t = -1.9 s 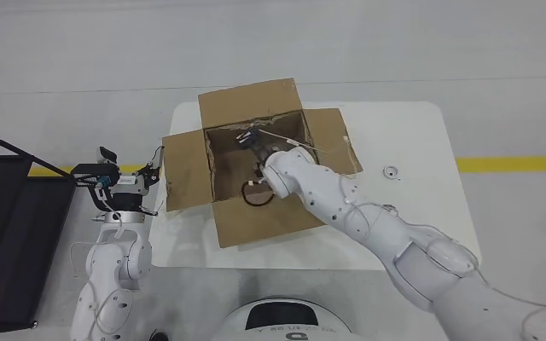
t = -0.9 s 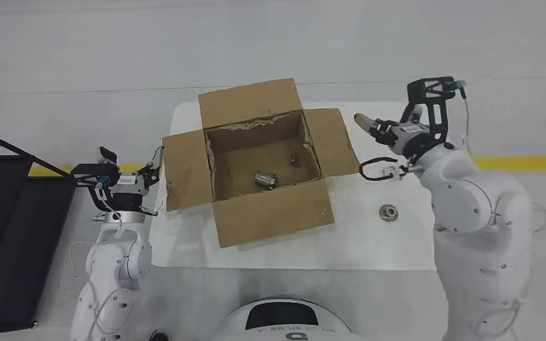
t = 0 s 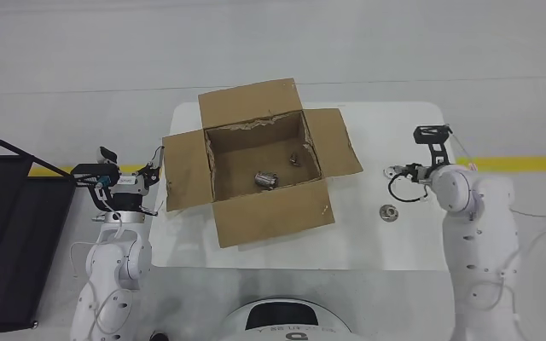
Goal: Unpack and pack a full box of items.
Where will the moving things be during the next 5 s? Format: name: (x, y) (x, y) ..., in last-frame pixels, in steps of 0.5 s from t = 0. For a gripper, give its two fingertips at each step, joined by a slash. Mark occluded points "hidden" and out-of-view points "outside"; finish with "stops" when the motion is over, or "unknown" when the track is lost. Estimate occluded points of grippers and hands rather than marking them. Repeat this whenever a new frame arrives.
silver ring: (391, 172) (391, 172) (391, 172) (390, 170) (394, 163) (389, 147) (371, 143) (289, 141) (266, 153) (268, 159) (270, 160)
robot's right gripper: (392, 167)/(441, 167) (391, 164)/(413, 166) (387, 168)/(407, 170) (395, 168)/(396, 168) (397, 158)/(397, 158) (391, 146)/(391, 146) (373, 140)/(373, 140) (287, 142)/(287, 142) (267, 153)/(268, 153) (262, 154)/(276, 152) (260, 125)/(275, 123)

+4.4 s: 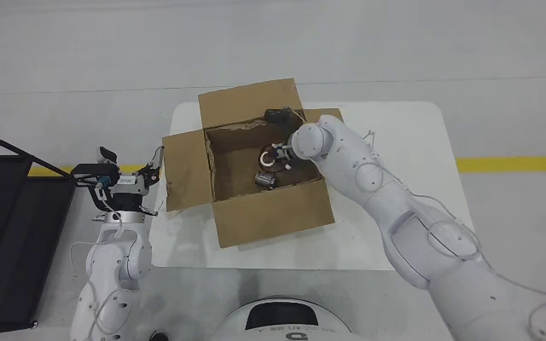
round metal flange: hidden (388, 213) (388, 213) (388, 213) (388, 213) (388, 213) (388, 213) (390, 212) (391, 211) (400, 199) (379, 182)
robot's right gripper: (266, 156)/(274, 154) (254, 133)/(270, 131) (365, 113)/(378, 121) (399, 121)/(398, 136) (397, 174)/(414, 180) (385, 205)/(413, 203) (383, 210)/(403, 208) (384, 210)/(404, 206) (383, 209)/(399, 205) (397, 197)/(404, 195) (421, 156)/(422, 158)

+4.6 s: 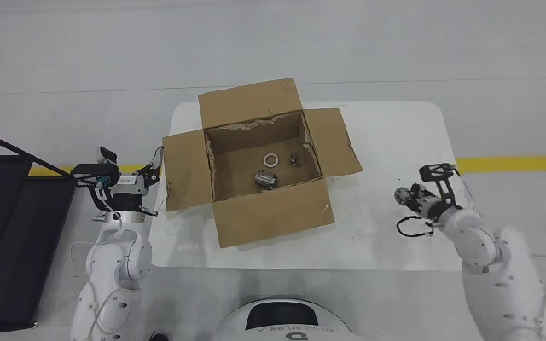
round metal flange: (403, 196) (373, 178) (343, 160) (313, 142) (270, 165) (271, 181) (278, 179) stops
robot's left gripper: (102, 150)/(164, 149) (101, 150)/(164, 149) (102, 150)/(164, 149) (101, 150)/(164, 149) (102, 150)/(164, 149) (102, 150)/(164, 149) (102, 150)/(164, 149) (102, 150)/(164, 149) (95, 154)/(162, 156) (110, 178)/(164, 184) (133, 138)/(189, 154)
robot's right gripper: (401, 190)/(408, 189) (429, 149)/(428, 151) (436, 145)/(435, 148) (314, 134)/(319, 135) (267, 160)/(273, 158) (273, 164)/(280, 162) (252, 150)/(292, 141) (335, 117)/(360, 126) (361, 104)/(380, 123) stops

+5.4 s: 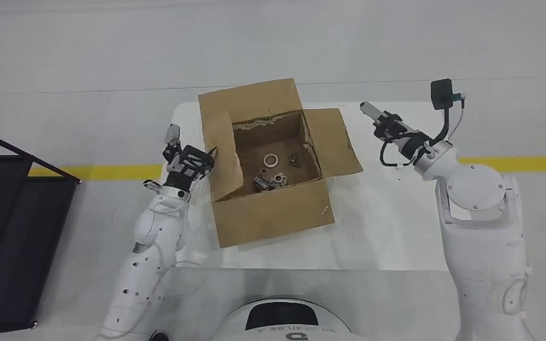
cardboard box: (271, 163) (268, 160) (267, 161) (264, 162) (262, 162) (259, 162) (261, 161) (266, 160) (272, 158) stops
clear tape strip: (195, 198) (191, 196) (189, 197) (188, 198) (188, 197) (188, 197) (190, 195) (194, 191) (198, 187) stops
robot's left gripper: (169, 126)/(216, 150) (166, 136)/(212, 158) (136, 123)/(196, 138) (107, 147)/(164, 154) (131, 149)/(181, 163) (133, 147)/(182, 161) (135, 148)/(185, 161) (145, 140)/(194, 156) (169, 124)/(214, 146) (179, 116)/(223, 140) (120, 145)/(173, 155)
robot's right gripper: (361, 104)/(380, 123) (347, 113)/(369, 137) (339, 108)/(357, 135) (321, 121)/(341, 148) (338, 106)/(336, 141) (312, 121)/(325, 145) (268, 147)/(297, 160) (287, 126)/(313, 148) (357, 104)/(362, 135) (369, 104)/(370, 136) (345, 72)/(352, 109)

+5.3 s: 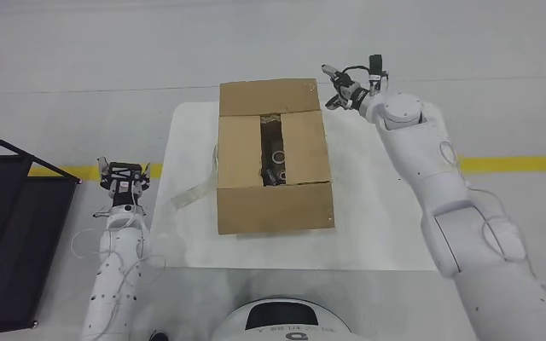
cardboard box: (275, 157) (273, 167) (274, 172) (274, 172) (274, 172) (274, 172) (275, 172) (273, 161) stops
robot's left gripper: (96, 161)/(152, 165) (96, 166)/(152, 170) (102, 158)/(156, 165) (153, 159)/(197, 186) (174, 182)/(208, 222) (184, 174)/(220, 212) (198, 175)/(225, 212) (163, 143)/(215, 175) (180, 133)/(224, 164) (178, 133)/(224, 162) (143, 148)/(189, 171)
robot's right gripper: (323, 64)/(330, 100) (324, 46)/(314, 91) (310, 70)/(305, 114) (302, 84)/(307, 123) (293, 87)/(301, 126) (290, 91)/(298, 130) (292, 91)/(299, 130) (296, 87)/(303, 126) (317, 50)/(308, 91) (305, 100)/(308, 133) (296, 108)/(308, 140)

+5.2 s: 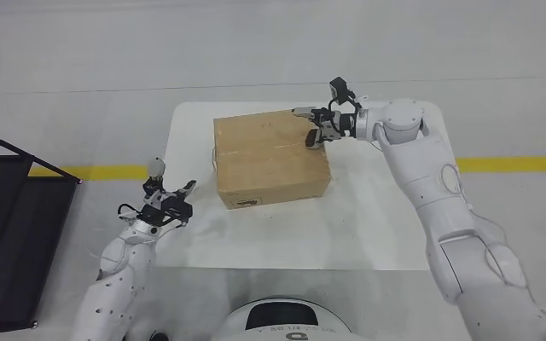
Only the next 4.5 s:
clear tape strip: (198, 188) (202, 171) (206, 158) (212, 155) (218, 153) (229, 153) (247, 160) (255, 168) stops
robot's left gripper: (156, 159)/(196, 182) (176, 148)/(216, 173) (171, 138)/(212, 161) (167, 131)/(212, 153) (172, 118)/(217, 143) (207, 99)/(246, 132) (216, 92)/(271, 126) (102, 113)/(184, 125) (122, 139)/(183, 151) (165, 122)/(213, 144)

